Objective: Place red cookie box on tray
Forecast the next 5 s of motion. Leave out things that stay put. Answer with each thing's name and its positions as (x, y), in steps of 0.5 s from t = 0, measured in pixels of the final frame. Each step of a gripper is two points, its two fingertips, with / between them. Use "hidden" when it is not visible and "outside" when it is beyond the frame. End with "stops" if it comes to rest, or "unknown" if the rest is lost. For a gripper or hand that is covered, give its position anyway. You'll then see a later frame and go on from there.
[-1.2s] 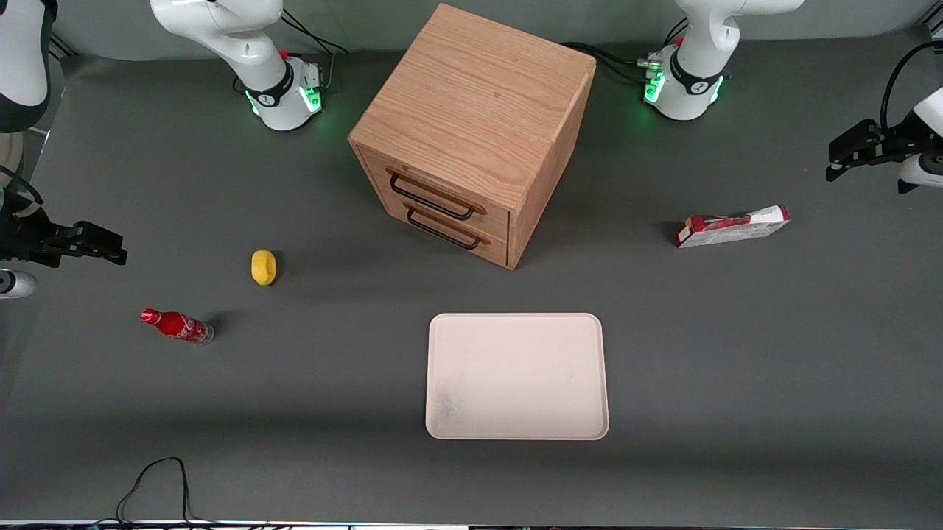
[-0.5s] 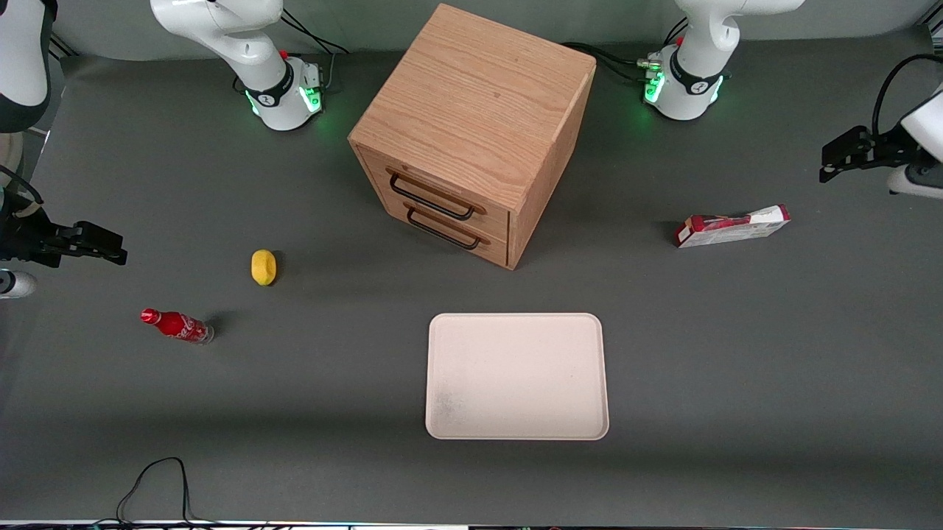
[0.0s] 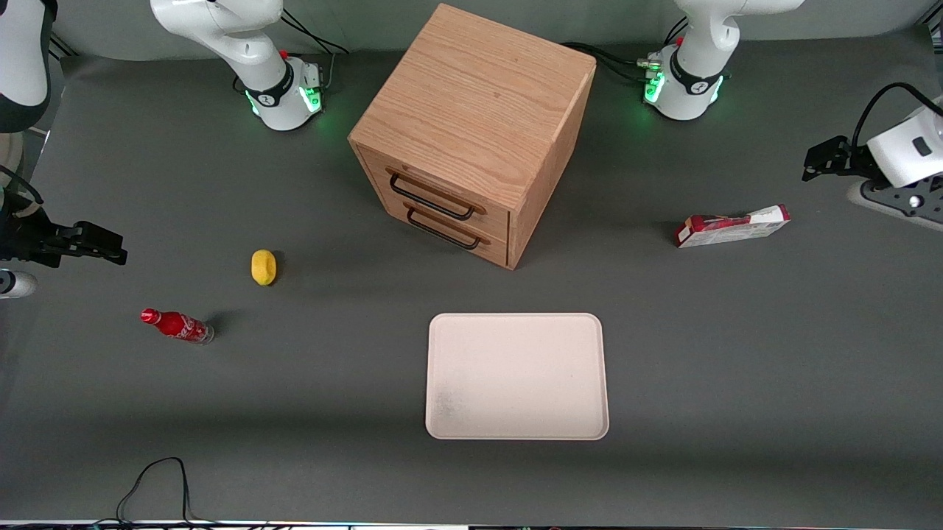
red cookie box: (732, 227) (732, 227) (732, 227) (732, 227) (732, 227) (733, 227) (738, 227) (751, 233) (769, 244) (763, 263) (679, 320)
gripper: (805, 177)/(861, 196) (797, 181)/(834, 217) (772, 190)/(793, 230) (749, 201)/(765, 239) (732, 201)/(745, 237) (730, 216)/(736, 233) (734, 225)/(734, 226) (759, 226)/(759, 228) (779, 235)/(780, 237) (765, 260)/(767, 261) (676, 322)/(678, 322)

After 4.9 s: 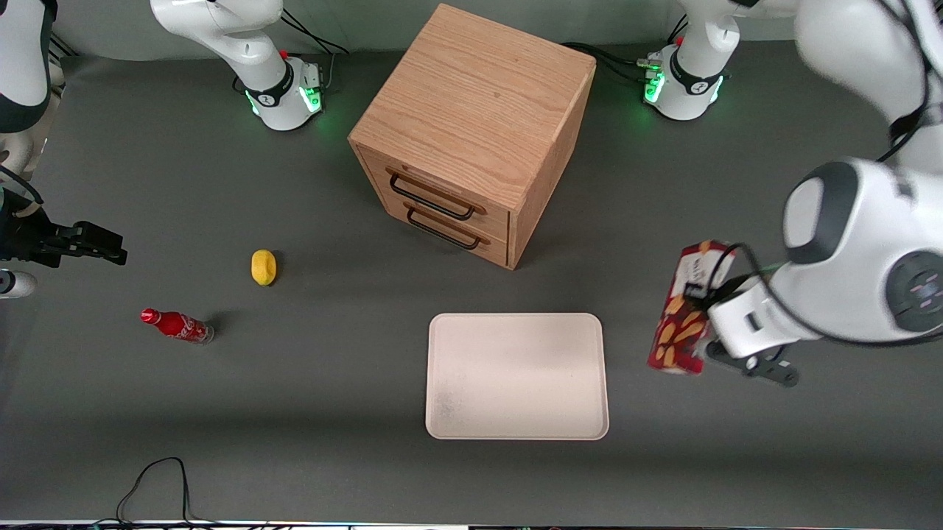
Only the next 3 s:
red cookie box: (693, 308) (634, 362) (595, 367) (586, 368) stops
gripper: (693, 306)/(695, 306) (633, 362)/(635, 362) (595, 364)/(596, 364) (584, 366)/(586, 366) (579, 371)/(599, 371) (585, 365)/(632, 365) (703, 318)/(753, 310)

